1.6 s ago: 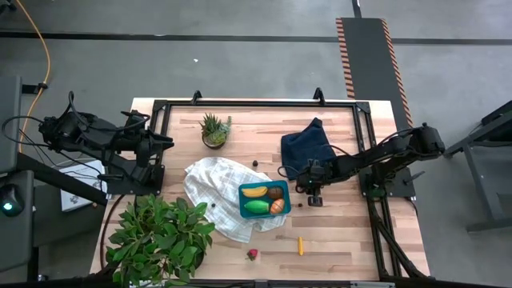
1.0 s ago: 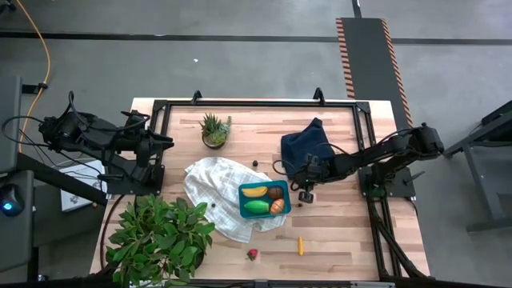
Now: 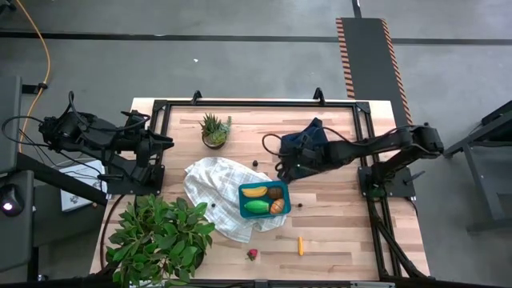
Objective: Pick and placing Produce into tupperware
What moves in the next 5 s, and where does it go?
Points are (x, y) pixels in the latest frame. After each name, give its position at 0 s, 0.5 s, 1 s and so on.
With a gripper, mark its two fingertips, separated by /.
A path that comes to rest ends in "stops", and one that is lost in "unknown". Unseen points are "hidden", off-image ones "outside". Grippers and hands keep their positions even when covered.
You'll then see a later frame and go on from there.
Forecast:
red raspberry: hidden hidden (284, 132) (280, 140) (270, 157) (265, 170) (265, 180) hidden hidden hidden hidden
robot's right gripper: (279, 157)/(280, 154) (280, 137)/(282, 135) (282, 132)/(283, 129) (274, 147)/(273, 144) (266, 165)/(266, 162) (263, 169)/(262, 165) (266, 182)/(266, 179) (264, 197)/(264, 194) (263, 197)/(263, 193) (263, 196)/(263, 189) (244, 167)/(247, 161)

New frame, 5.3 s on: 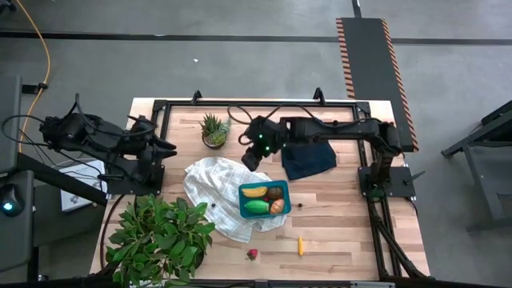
robot's left gripper: (177, 149)/(178, 153) (188, 164)/(189, 169) (193, 168)/(194, 173) (199, 164)/(201, 168) (205, 165)/(207, 170) (202, 174)/(204, 177) (198, 188)/(197, 194) (202, 192)/(200, 198) (208, 198)/(206, 203) (212, 200)/(211, 206) (214, 202)/(211, 208)
robot's right gripper: (244, 158)/(247, 153) (255, 152)/(260, 148) (266, 152)/(269, 148) (280, 149)/(283, 143) (298, 157)/(302, 152) (310, 156)/(313, 152) (311, 151)/(315, 148) (310, 149)/(316, 146) (310, 153)/(315, 150) stops

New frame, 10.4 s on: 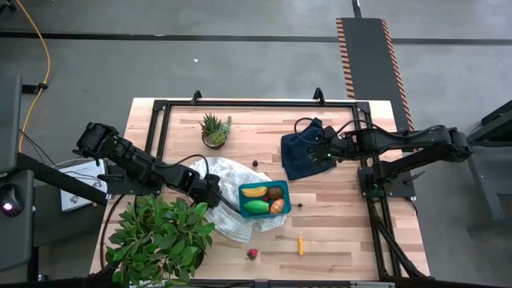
dark blueberry: hidden hidden hidden hidden hidden (238, 173) (247, 163) (256, 168) (258, 182) (258, 191) (259, 190)
robot's left gripper: (215, 207)/(214, 209) (220, 207)/(220, 210) (223, 203)/(222, 206) (225, 195)/(224, 198) (229, 180)/(229, 182) (241, 171)/(241, 173) (248, 159)/(248, 162) (257, 166)/(256, 169) (260, 183)/(259, 185) (260, 191)/(259, 193) (261, 189)/(260, 191)
robot's right gripper: (313, 153)/(318, 149) (313, 153)/(318, 149) (313, 153)/(318, 149) (313, 153)/(318, 149) (313, 153)/(318, 149) (313, 153)/(318, 149) (313, 153)/(318, 150) (313, 154)/(318, 150) (318, 155)/(323, 151) (328, 147)/(334, 144) (330, 147)/(335, 143)

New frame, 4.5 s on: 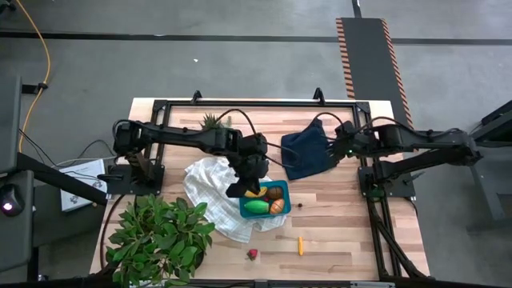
robot's left gripper: (260, 191)/(259, 193) (261, 189)/(260, 191) (259, 193)/(258, 194) (257, 192)/(256, 194) (256, 191)/(255, 193) (256, 190)/(255, 194) (260, 179)/(259, 183) (255, 151)/(257, 154) (256, 142)/(257, 146) (253, 138)/(255, 141) (251, 150)/(252, 153)

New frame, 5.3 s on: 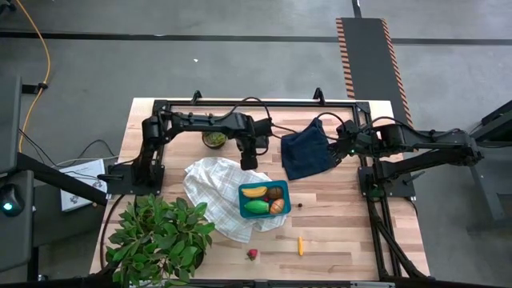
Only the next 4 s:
robot's left gripper: (251, 151)/(252, 155) (254, 152)/(253, 160) (256, 156)/(260, 163) (253, 159)/(260, 163) (252, 160)/(260, 164) stops
robot's right gripper: (330, 145)/(335, 141) (330, 145)/(335, 141) (326, 144)/(332, 140) (324, 146)/(329, 142) (320, 148)/(323, 143) (319, 149)/(322, 144) stops

